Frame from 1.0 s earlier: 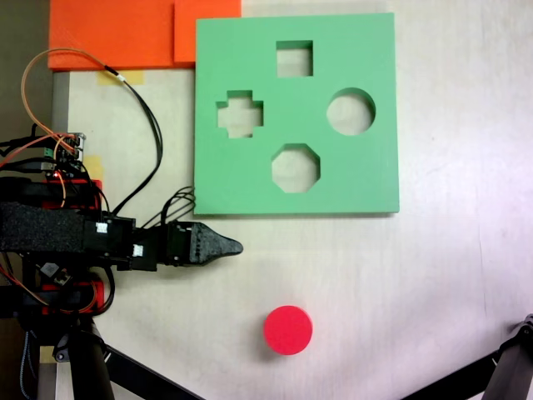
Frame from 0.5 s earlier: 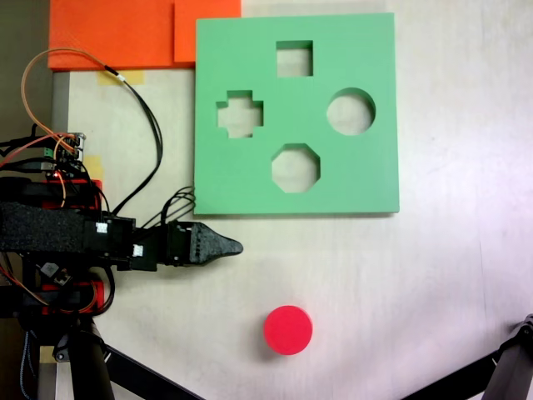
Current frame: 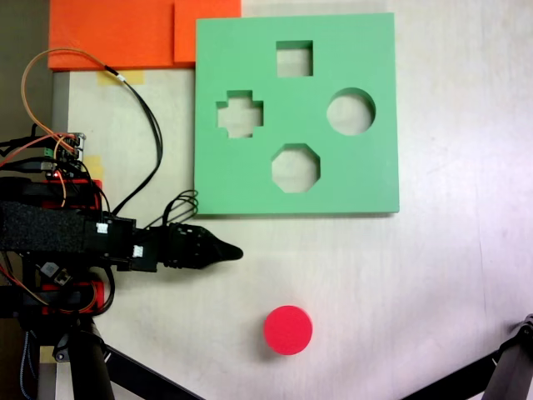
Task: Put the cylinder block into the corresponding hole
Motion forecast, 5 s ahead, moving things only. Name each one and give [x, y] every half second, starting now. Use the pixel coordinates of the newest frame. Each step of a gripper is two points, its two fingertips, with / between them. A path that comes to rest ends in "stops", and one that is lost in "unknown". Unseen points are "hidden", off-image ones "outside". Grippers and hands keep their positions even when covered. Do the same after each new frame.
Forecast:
red cylinder block: [288, 330] [288, 330] [288, 330] [288, 330] [288, 330] [289, 330] [294, 330] [304, 328] [315, 320] [306, 312] [306, 220]
gripper: [237, 253]/[202, 249] [242, 296]/[238, 264] [229, 323]/[235, 283] [234, 342]/[247, 287] [271, 354]/[279, 291] [296, 358]/[300, 296] [306, 359]/[309, 298] [320, 350]/[322, 301] [327, 342]/[328, 304] [317, 333]/[322, 296] [317, 233]/[308, 202]

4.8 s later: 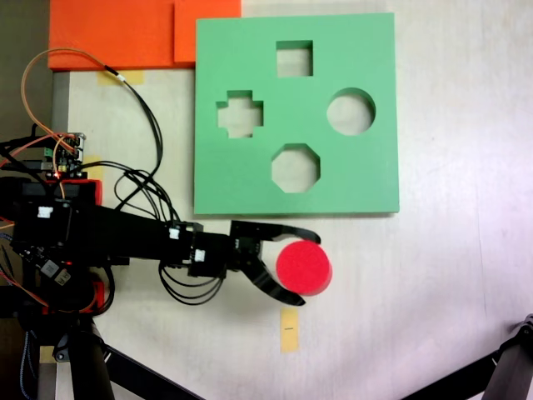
red cylinder block: [304, 268] [308, 148] [349, 110] [351, 106] [353, 103] [353, 101] [351, 106] stops
gripper: [317, 288]/[318, 252] [331, 153]/[312, 131] [376, 114]/[349, 99] [384, 100]/[354, 89] [382, 95]/[351, 86] [383, 99]/[351, 91] [364, 120]/[317, 109] [298, 169]/[279, 154] [262, 247]/[236, 243] [246, 254]/[217, 249] [237, 254]/[204, 249]

